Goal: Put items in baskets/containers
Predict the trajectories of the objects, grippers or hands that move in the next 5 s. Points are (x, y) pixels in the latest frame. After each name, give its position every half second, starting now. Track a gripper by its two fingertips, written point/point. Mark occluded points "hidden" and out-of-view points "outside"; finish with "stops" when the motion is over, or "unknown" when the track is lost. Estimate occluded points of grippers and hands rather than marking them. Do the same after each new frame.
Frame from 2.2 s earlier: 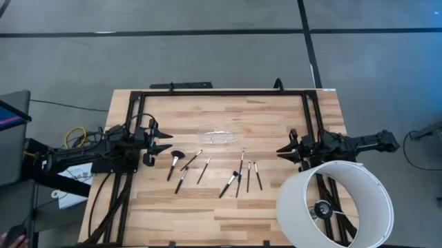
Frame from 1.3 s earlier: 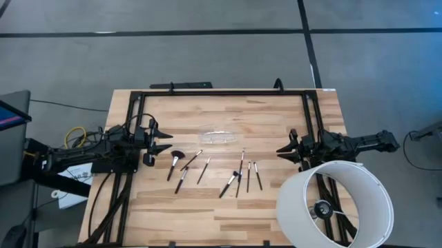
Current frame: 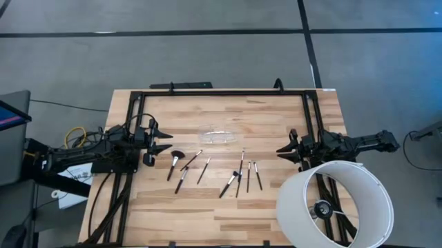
robot's left gripper: (173, 137)/(172, 145) (173, 137)/(172, 145) (173, 137)/(172, 145) (173, 137)/(172, 145) (172, 136)/(171, 144) (176, 130)/(177, 136) (184, 126)/(186, 131) (185, 115)/(188, 120) (194, 120)/(197, 125) (196, 127)/(199, 132) (197, 135)/(200, 140)
robot's right gripper: (277, 155)/(276, 152) (277, 155)/(276, 152) (277, 155)/(276, 152) (277, 155)/(276, 152) (277, 155)/(276, 152) (287, 141)/(286, 138) (278, 132)/(279, 129) (269, 127)/(271, 122) (245, 132)/(247, 127) (229, 137)/(231, 132) (228, 136)/(229, 130)

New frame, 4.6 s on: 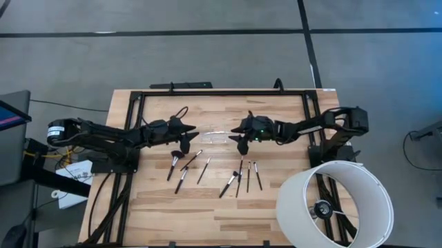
fan makeup brush: (174, 165) (174, 165) (174, 165) (174, 165) (174, 165) (176, 160) (188, 141) (201, 125) (207, 128) stops
robot's left gripper: (196, 128)/(199, 133) (197, 136)/(199, 142) (183, 145)/(187, 150) (174, 163)/(176, 167) (171, 160)/(175, 163) (174, 156)/(175, 157) (191, 133)/(192, 134) (209, 117)/(210, 119) (214, 125)/(215, 126) (212, 122)/(216, 127) (205, 114)/(209, 120)
robot's right gripper: (228, 137)/(230, 132) (228, 137)/(229, 132) (228, 140)/(229, 134) (228, 140)/(229, 134) (228, 140)/(229, 134) (228, 140)/(229, 134) (226, 137)/(227, 131) (222, 127)/(223, 120) (225, 113)/(227, 107) (224, 125)/(225, 119) (239, 155)/(241, 149)

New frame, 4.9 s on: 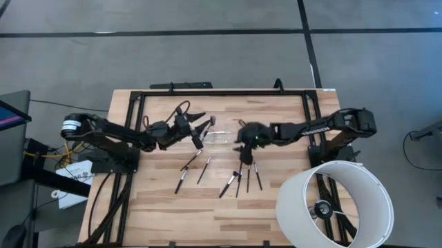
small flat makeup brush: (258, 176) (258, 176) (258, 176) (258, 175) (255, 152) (227, 120) (228, 123) (228, 126) stops
robot's left gripper: (206, 114)/(210, 120) (206, 115)/(209, 121) (206, 115)/(209, 121) (206, 117)/(209, 122) (206, 117)/(209, 122) (207, 119)/(210, 124) (207, 120)/(210, 124) (208, 136)/(210, 141) (200, 157)/(201, 161) (184, 169)/(186, 173) (184, 167)/(186, 171)
robot's right gripper: (233, 150)/(234, 144) (250, 166)/(254, 161) (253, 166)/(257, 163) (254, 163)/(255, 163) (249, 127)/(249, 127) (221, 112)/(221, 112) (216, 122)/(217, 121) (215, 126)/(217, 121) (220, 124)/(223, 117) stops

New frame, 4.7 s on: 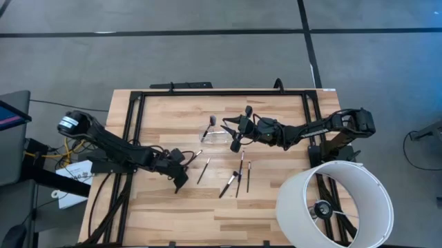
medium makeup brush: (182, 180) (180, 178) (183, 176) (193, 172) (205, 147) (216, 127) (219, 127) (219, 130) (220, 134) stops
robot's left gripper: (184, 168)/(186, 171) (185, 167)/(188, 171) (189, 169)/(189, 170) (199, 161)/(199, 161) (211, 122)/(211, 122) (221, 120)/(221, 120) (222, 119)/(222, 119) (223, 127)/(223, 127) (220, 117)/(221, 122) (200, 117)/(202, 124) (198, 114)/(200, 121)
robot's right gripper: (221, 125)/(223, 120) (221, 125)/(223, 120) (221, 125)/(223, 120) (221, 125)/(223, 120) (223, 122)/(226, 116) (226, 108)/(230, 102) (228, 104)/(231, 98) (227, 105)/(231, 99) (222, 131)/(223, 124) (232, 184)/(226, 175) (229, 191)/(224, 184)

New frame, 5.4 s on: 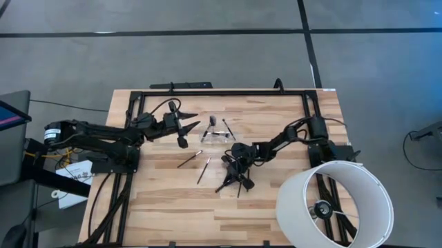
thick angled makeup brush: (228, 182) (236, 143) (231, 122) (222, 135) (231, 131) hidden (236, 129) (236, 129) (236, 129) (236, 129) hidden
robot's left gripper: (198, 115)/(200, 121) (198, 119)/(200, 125) (198, 119)/(200, 126) (198, 120)/(200, 126) (198, 121)/(200, 127) (196, 145)/(197, 150) (187, 150)/(189, 155) (193, 155)/(195, 159) (191, 155)/(193, 158) (194, 157)/(194, 158) (195, 135)/(195, 135)
robot's right gripper: (227, 185)/(226, 184) (229, 148)/(229, 147) (242, 123)/(242, 122) (236, 133)/(235, 131) (238, 134)/(234, 129) (228, 155)/(224, 148) (219, 169)/(216, 163) (219, 162)/(216, 156) (221, 165)/(219, 160) (220, 174)/(218, 169) (219, 174)/(217, 169)

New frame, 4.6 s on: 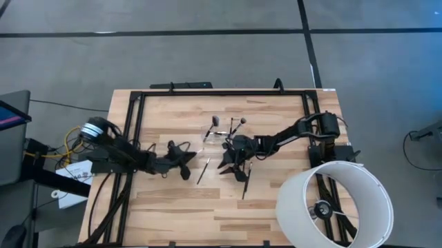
slim makeup brush with silver ferrule: (191, 156) (194, 151) (196, 145) (198, 140) (198, 140) (199, 140) (203, 138) (208, 132) (210, 129) stops
robot's left gripper: (196, 155)/(196, 155) (198, 132)/(198, 133) (203, 137)/(203, 138) (201, 138)/(201, 138) (201, 138)/(201, 138) (201, 138)/(201, 139) (199, 128)/(201, 132) (200, 128)/(202, 133) (204, 140)/(205, 143) (209, 155)/(211, 158) (208, 158)/(210, 161)
robot's right gripper: (220, 174)/(218, 169) (219, 173)/(217, 169) (214, 138)/(214, 132) (208, 140)/(207, 134) (205, 139)/(204, 133) (205, 136)/(205, 136) (210, 126)/(210, 126) (215, 125)/(215, 125) (212, 127)/(214, 123) (211, 137)/(212, 131) (211, 138)/(211, 133)

